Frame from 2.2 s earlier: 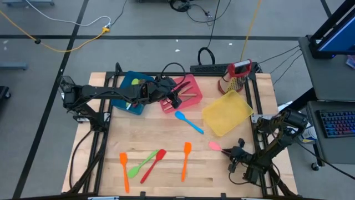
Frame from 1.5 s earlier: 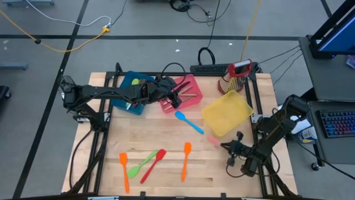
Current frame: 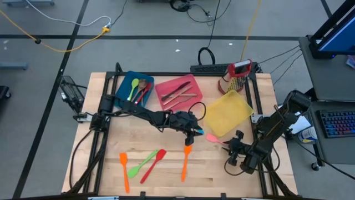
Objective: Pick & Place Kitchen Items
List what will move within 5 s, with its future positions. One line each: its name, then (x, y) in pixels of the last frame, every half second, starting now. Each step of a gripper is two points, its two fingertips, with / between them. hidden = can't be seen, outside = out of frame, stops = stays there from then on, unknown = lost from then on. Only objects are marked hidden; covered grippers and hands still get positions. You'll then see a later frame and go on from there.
robot's left gripper: (203, 130)/(203, 134) (203, 129)/(203, 134) (204, 126)/(205, 131) (206, 134)/(205, 139) (203, 136)/(203, 141) (207, 135)/(206, 145) (206, 137)/(206, 145) (204, 140)/(204, 147) stops

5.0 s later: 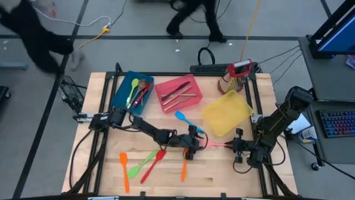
robot's right gripper: (227, 145)/(227, 143) (225, 147)/(225, 146) (225, 148)/(225, 147) (225, 148)/(225, 147) (224, 150)/(224, 148) (224, 150)/(224, 149) (223, 150)/(223, 150) (223, 153)/(223, 151) (225, 155)/(225, 152) (227, 152)/(227, 149) (227, 149)/(227, 147)

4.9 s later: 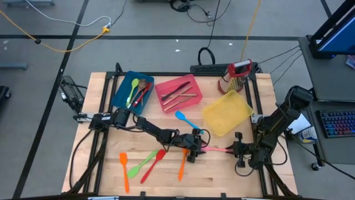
pink silicone spoon: (214, 149) (214, 149) (214, 149) (214, 148) (214, 147) (215, 138) (217, 126) (217, 120) (218, 118) (218, 120) (218, 121)
robot's left gripper: (206, 145)/(204, 153) (205, 144)/(204, 152) (205, 149)/(204, 152) (206, 149)/(206, 150) (204, 147)/(204, 148) (202, 141)/(202, 142) (203, 119)/(204, 120) (205, 118)/(205, 118) (206, 120)/(207, 121) stops
robot's right gripper: (227, 149)/(227, 147) (225, 151)/(225, 150) (224, 149)/(224, 148) (224, 152)/(223, 150) (220, 150)/(220, 146) (222, 145)/(221, 139) (225, 138)/(226, 132) (224, 128)/(226, 123) (216, 125)/(217, 117) (215, 122)/(215, 117) (215, 118)/(215, 118)

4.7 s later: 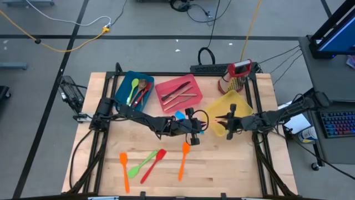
pink silicone spoon: (218, 121) (217, 121) (217, 118) (218, 114) (219, 108) (218, 103) (219, 105) (223, 108) (225, 116) (223, 119) (223, 119)
robot's left gripper: (206, 122)/(206, 123) (206, 121)/(206, 122) (204, 117)/(205, 122) (198, 111)/(200, 118) (184, 109)/(185, 114) (183, 108)/(183, 113) (181, 109)/(182, 114) (181, 109)/(182, 114) (181, 109)/(182, 114) (181, 109)/(182, 114) (177, 110)/(178, 115)
robot's right gripper: (215, 120)/(216, 117) (216, 118)/(216, 118) (216, 118)/(216, 117) (220, 114)/(220, 114) (223, 107)/(223, 106) (221, 106)/(222, 106) (220, 104)/(220, 104) (224, 106)/(224, 105) (236, 119)/(236, 119) (227, 122)/(227, 122) (228, 114)/(229, 111)

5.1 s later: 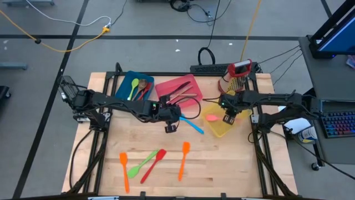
robot's left gripper: (176, 110)/(177, 115) (176, 110)/(177, 115) (176, 110)/(177, 115) (167, 109)/(169, 114) (158, 107)/(159, 113) (154, 108)/(155, 113) (151, 106)/(153, 111) stops
robot's right gripper: (229, 112)/(230, 109) (226, 116)/(227, 113) (231, 119)/(231, 119) (220, 113)/(220, 112) (199, 116)/(199, 112) (188, 124)/(188, 120) (193, 130)/(194, 125) (193, 134)/(195, 130) (200, 131)/(203, 127) (196, 131)/(198, 128) (195, 131)/(197, 127)

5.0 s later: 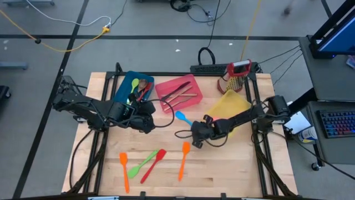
blue silicone spatula: (190, 122) (191, 121) (191, 121) (191, 121) (191, 121) (191, 121) (192, 126) (192, 131) (189, 129) (202, 113) (214, 108)
robot's right gripper: (195, 131)/(197, 127) (199, 131)/(201, 128) (198, 126)/(200, 122) (197, 126)/(198, 121) (198, 124)/(199, 119) (201, 128)/(201, 123) (206, 129)/(206, 126) (205, 133)/(205, 131) (202, 132)/(202, 130) (217, 119)/(217, 117) (228, 116)/(229, 114)

